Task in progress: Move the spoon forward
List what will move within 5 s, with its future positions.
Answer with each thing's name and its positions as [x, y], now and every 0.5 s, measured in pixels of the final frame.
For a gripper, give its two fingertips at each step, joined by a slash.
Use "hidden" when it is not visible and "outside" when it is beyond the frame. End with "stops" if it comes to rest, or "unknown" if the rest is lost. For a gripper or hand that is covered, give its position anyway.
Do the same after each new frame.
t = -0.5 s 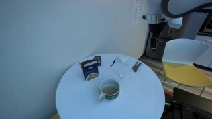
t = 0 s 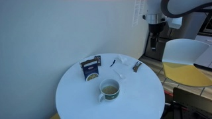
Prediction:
white plastic spoon: [120, 75] [120, 75] [120, 75] [120, 75] [120, 75] [120, 75] [122, 74] [132, 70] [149, 72] [154, 79] [155, 82]
gripper: [156, 43]/[154, 51] [141, 44]/[135, 50] [132, 54]/[124, 58] [127, 65]/[119, 70] [122, 69]/[114, 73] [118, 71]/[113, 73] [116, 72]/[115, 72] [124, 65]/[123, 66] [139, 68]/[139, 69] [144, 74]/[143, 75] [150, 76]/[149, 77]

